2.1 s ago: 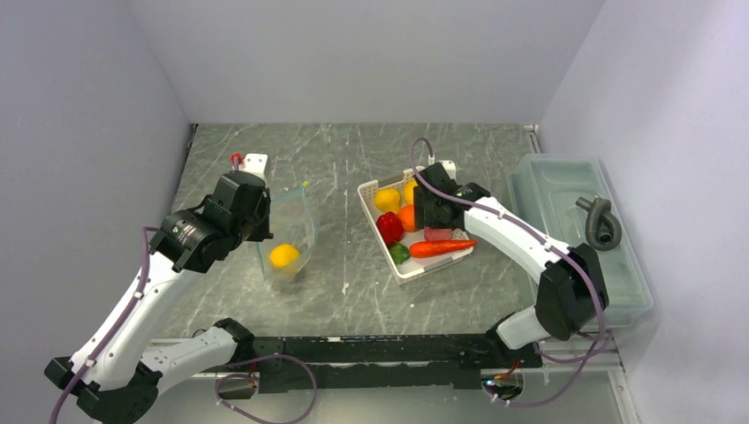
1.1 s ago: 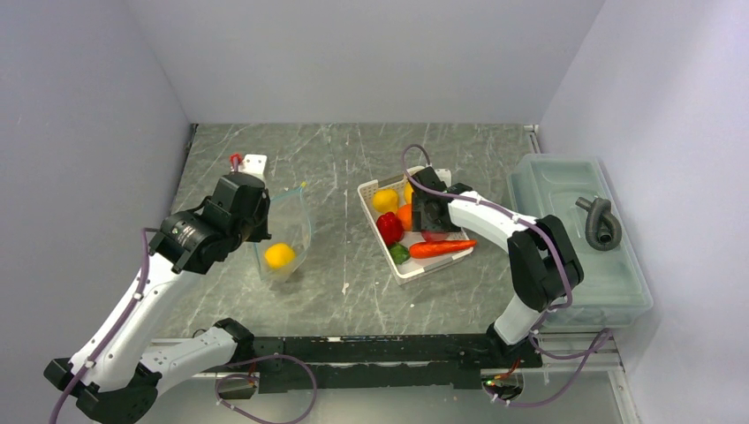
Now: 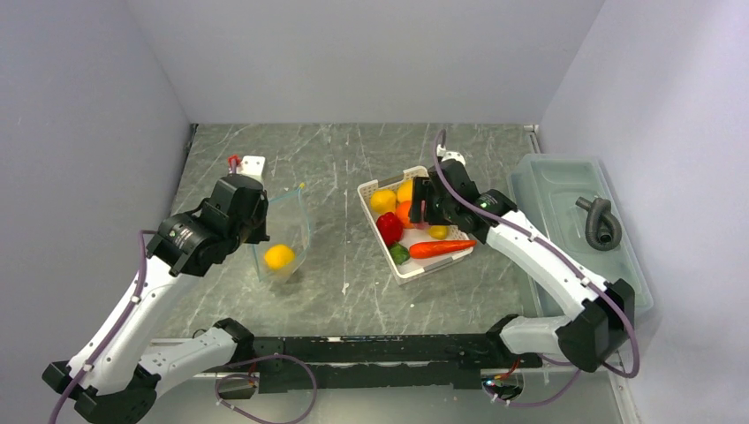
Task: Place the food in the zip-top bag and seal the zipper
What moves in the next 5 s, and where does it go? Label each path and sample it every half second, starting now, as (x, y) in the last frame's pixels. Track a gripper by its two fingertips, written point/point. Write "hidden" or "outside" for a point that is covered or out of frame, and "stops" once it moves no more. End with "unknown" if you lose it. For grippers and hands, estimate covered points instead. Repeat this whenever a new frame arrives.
pink peach: (423, 216) (380, 205) (330, 210) (302, 218) (279, 227) (283, 238) (287, 249) (292, 260) (294, 267) stops
robot's right gripper: (411, 213)/(438, 214) (372, 208)/(398, 204) (323, 212)/(346, 201) (283, 230)/(307, 215) (273, 234)/(299, 221) (275, 229)/(303, 217) (273, 226)/(307, 212) (276, 230)/(310, 216) (291, 229)/(322, 215) (304, 248)/(329, 238) (312, 245)/(320, 243)

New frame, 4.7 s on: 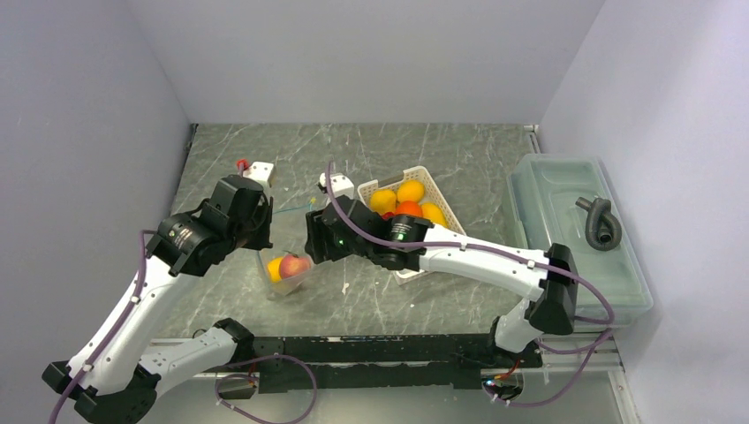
clear zip-top bag: (288, 248) (290, 246) (293, 238) (301, 234) (310, 235) (311, 233) (316, 229) (314, 230) (313, 220) (311, 223) (314, 229)
yellow lemon: (280, 269) (287, 269) (301, 259) (304, 259) (301, 256) (297, 242) (309, 237) (306, 240) (319, 235) (309, 243) (313, 259)
pink peach: (295, 268) (302, 269) (308, 264) (312, 261) (318, 257) (320, 248) (329, 241) (326, 242) (341, 232) (328, 232) (325, 239)
robot's left gripper: (269, 232)/(269, 232) (269, 233)/(269, 233) (269, 230)/(269, 230) (276, 228)/(276, 228) (290, 238)/(290, 238) (288, 226)/(288, 226) (285, 208)/(285, 208) (297, 237)/(297, 237) (285, 207)/(285, 207) (298, 236)/(298, 236) (301, 228)/(301, 228)
robot's right gripper: (307, 248)/(326, 241) (314, 238)/(315, 238) (315, 219)/(316, 219) (319, 213)/(319, 213) (340, 214)/(341, 214) (337, 221)/(337, 221) (324, 204)/(324, 204) (339, 227)/(339, 227) (324, 202)/(324, 202) (336, 226)/(336, 226) (339, 188)/(339, 188)

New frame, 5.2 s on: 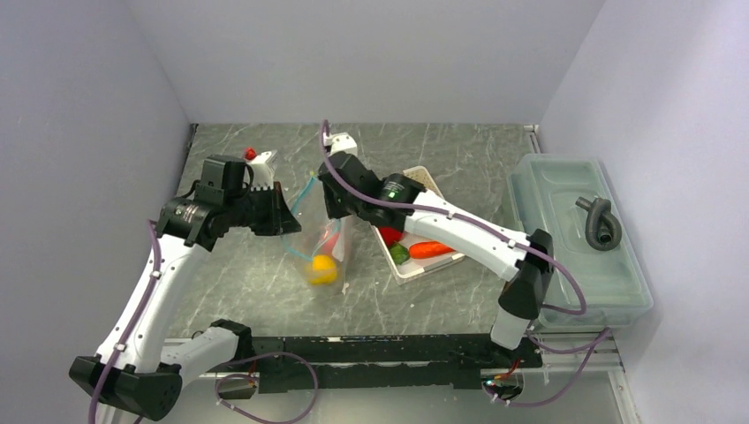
clear zip-top bag: (318, 233) (309, 223) (306, 223) (294, 218) (297, 227) (291, 241) (289, 242) (287, 238) (287, 236) (286, 230) (280, 228)
yellow lemon: (322, 271) (310, 251) (311, 252) (278, 237) (291, 256) (276, 270) (275, 271) (281, 269) (281, 267) (283, 260) (272, 253)
pink peach: (330, 246) (321, 226) (321, 225) (292, 214) (302, 231) (287, 244) (287, 245) (293, 243) (293, 240) (295, 234) (287, 230)
robot's left gripper: (300, 227)/(300, 227) (291, 223)/(291, 223) (283, 224)/(283, 224) (280, 208)/(280, 208) (278, 219)/(278, 219) (265, 225)/(265, 225) (263, 227)/(263, 227) (265, 227)/(265, 227) (267, 224)/(267, 224) (267, 222)/(267, 222) (255, 211)/(255, 211)
robot's right gripper: (328, 202)/(329, 202) (330, 204)/(331, 204) (328, 206)/(328, 206) (327, 207)/(327, 207) (327, 211)/(327, 211) (334, 232)/(335, 232) (329, 234)/(333, 233) (308, 225)/(327, 218) (343, 204)/(368, 197) (381, 213)/(410, 207) (378, 215)/(409, 212)

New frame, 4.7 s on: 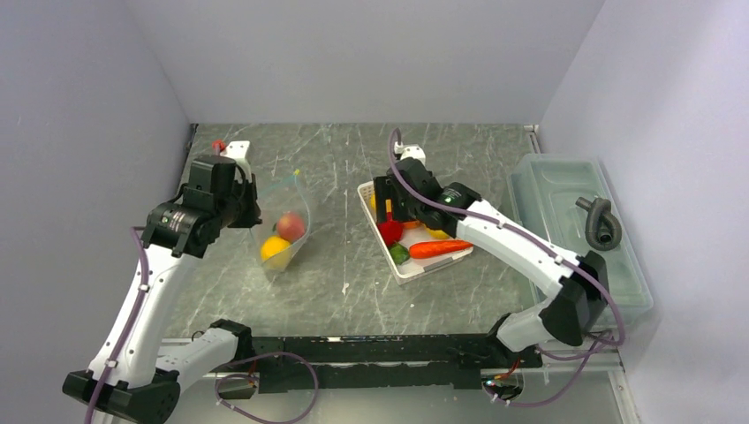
red bell pepper: (390, 228) (390, 228) (390, 228) (390, 228) (392, 231) (397, 231) (397, 228) (379, 225) (343, 220) (304, 212) (290, 221)
robot's left gripper: (259, 211)/(259, 211) (260, 220)/(260, 220) (267, 223)/(267, 223) stops
robot's right gripper: (379, 212)/(411, 207) (377, 217)/(408, 216) (375, 214)/(404, 216) (379, 216)/(402, 219) (383, 217)/(402, 220) (391, 216)/(410, 220) (396, 212)/(415, 216) (380, 214)/(400, 215) (338, 200)/(358, 198) (300, 195)/(320, 192) (283, 206)/(303, 202)

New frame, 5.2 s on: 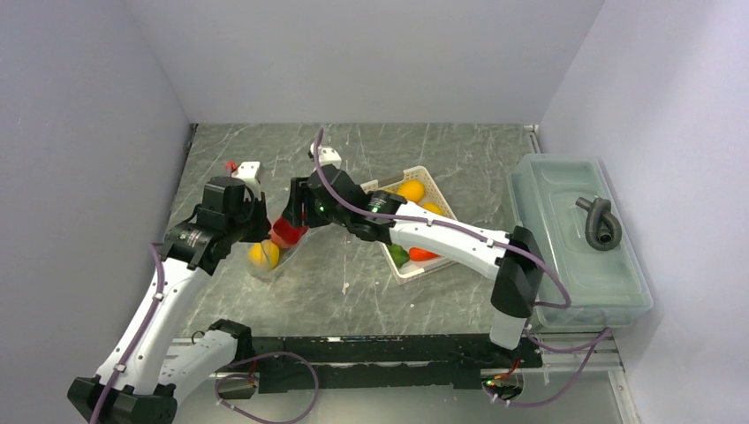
red bell pepper: (289, 230) (285, 248) stops
orange tangerine: (408, 213) (408, 213) (408, 213) (408, 213) hidden (408, 214) (408, 214) (408, 214) (412, 221) (416, 230) (409, 232)
robot's right gripper: (285, 215)/(305, 212) (275, 240)/(295, 235) (275, 235)/(304, 228) (310, 213)/(340, 207) (379, 200)/(409, 200) (397, 205)/(426, 204) (381, 198)/(409, 196) (373, 194)/(402, 193) (373, 203)/(400, 201) (377, 204)/(401, 202) (376, 186)/(400, 187)

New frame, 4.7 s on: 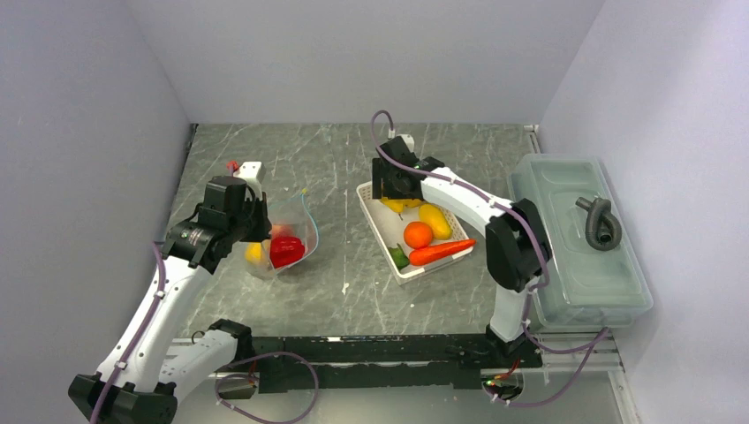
yellow pear: (393, 198) (365, 191) (329, 194) (300, 200) (289, 212) (289, 224) (284, 241) (280, 253) stops
orange tangerine: (418, 234) (400, 230) (391, 229) (390, 228) hidden hidden hidden hidden (390, 227) stops
robot's right gripper: (379, 194)/(403, 194) (365, 183)/(389, 183) (321, 199)/(344, 192) (292, 202)/(313, 195) (280, 216)/(301, 211) (279, 226)/(302, 223) (274, 222)/(304, 218) (290, 206)/(321, 201) (334, 196)/(370, 191) (379, 191)/(416, 190) (392, 194)/(426, 196)

